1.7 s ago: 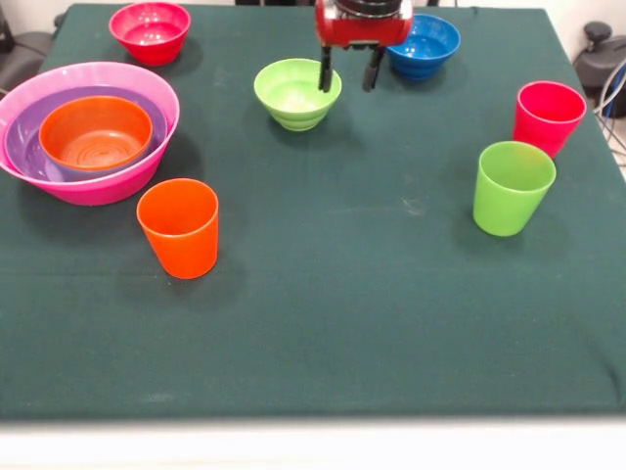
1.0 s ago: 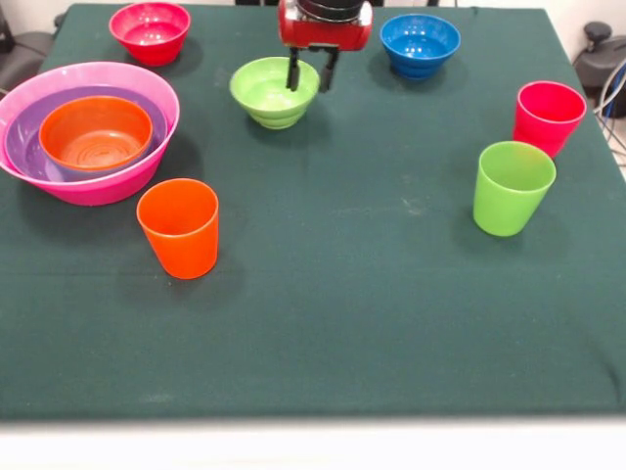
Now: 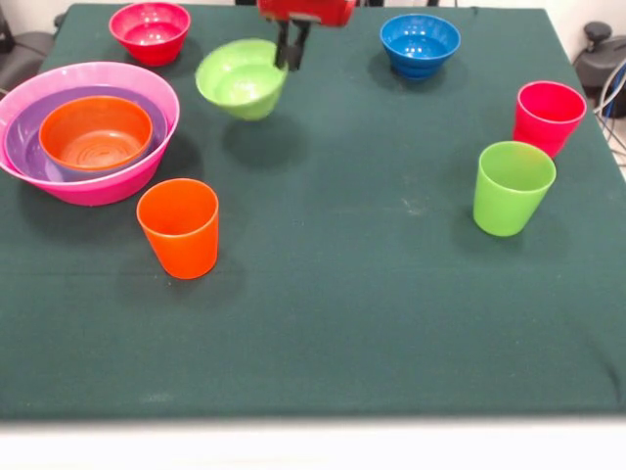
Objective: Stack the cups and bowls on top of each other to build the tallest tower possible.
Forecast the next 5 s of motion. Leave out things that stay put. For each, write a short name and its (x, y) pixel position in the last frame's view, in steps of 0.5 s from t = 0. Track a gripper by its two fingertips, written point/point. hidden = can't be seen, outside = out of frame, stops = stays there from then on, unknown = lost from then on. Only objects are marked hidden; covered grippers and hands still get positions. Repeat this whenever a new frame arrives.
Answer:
green bowl: (242, 79) (197, 25) (138, 3) (52, 12) (63, 37) (90, 61) (106, 82) (91, 89) (89, 116) (91, 131) (91, 131)
gripper: (285, 61)/(285, 61) outside outside outside (121, 31)/(121, 31) (157, 53)/(157, 53) (161, 70)/(161, 70) (141, 76)/(141, 76) (157, 79)/(116, 75) (155, 79)/(115, 75) (183, 60)/(144, 57)

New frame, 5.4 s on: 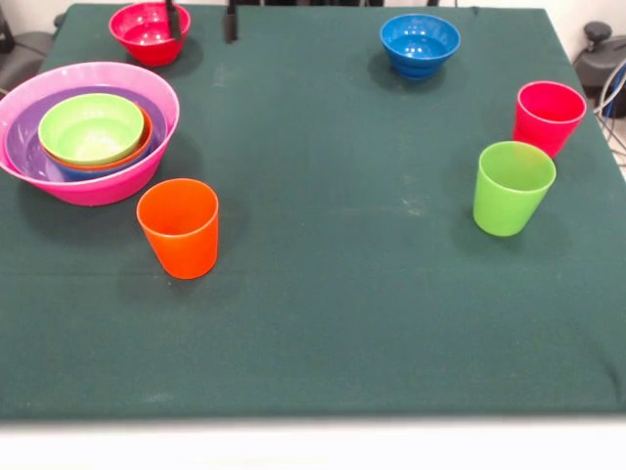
gripper: (230, 42)/(190, 40) (311, 24)/(273, 25) (346, 22)/(310, 23) (364, 34)/(330, 34) (381, 34)/(349, 34) (391, 33)/(359, 33) (393, 39)/(363, 39) (401, 43)/(372, 43) (382, 36)/(376, 36) (371, 33)/(371, 33) (377, 33)/(358, 32)

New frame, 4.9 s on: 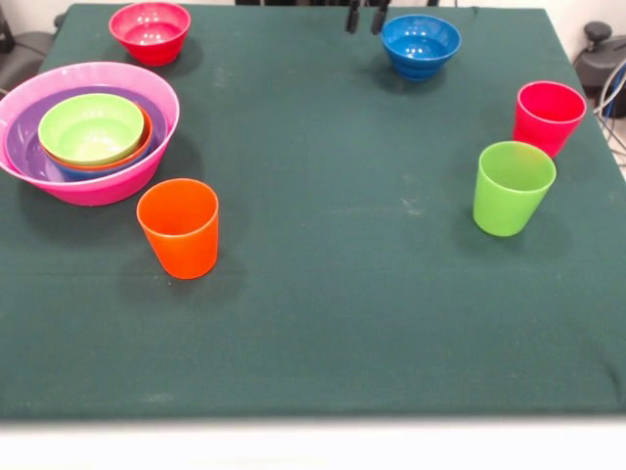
blue bowl: (421, 46) (425, 46) (425, 46) (425, 46) (425, 46) (425, 46) (425, 46) (422, 32) (405, 33) (349, 16) (287, 1)
gripper: (372, 33)/(363, 33) (382, 34)/(354, 33) (382, 34)/(352, 32) (387, 27)/(356, 24) (395, 30)/(364, 27) (408, 31)/(378, 29) (412, 37)/(384, 36) (401, 42)/(381, 41) (388, 38)/(379, 38) outside outside

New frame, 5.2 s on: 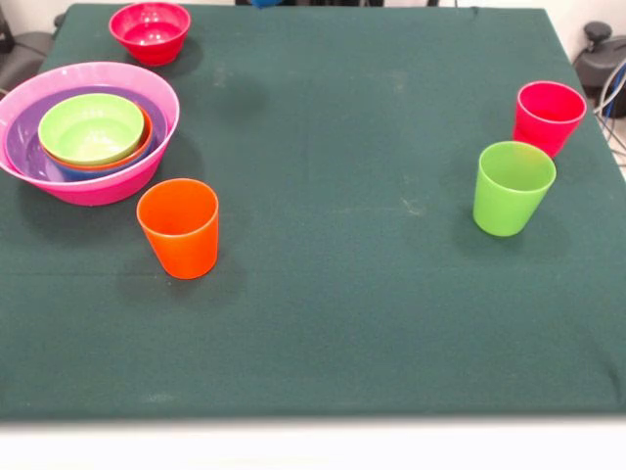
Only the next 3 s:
blue bowl: (266, 0) (233, 0) (196, 2) (162, 11) (132, 29) (111, 46) (105, 55)
gripper: outside outside outside outside (88, 21)/(88, 21) (69, 45)/(69, 45) (63, 55)/(63, 55)

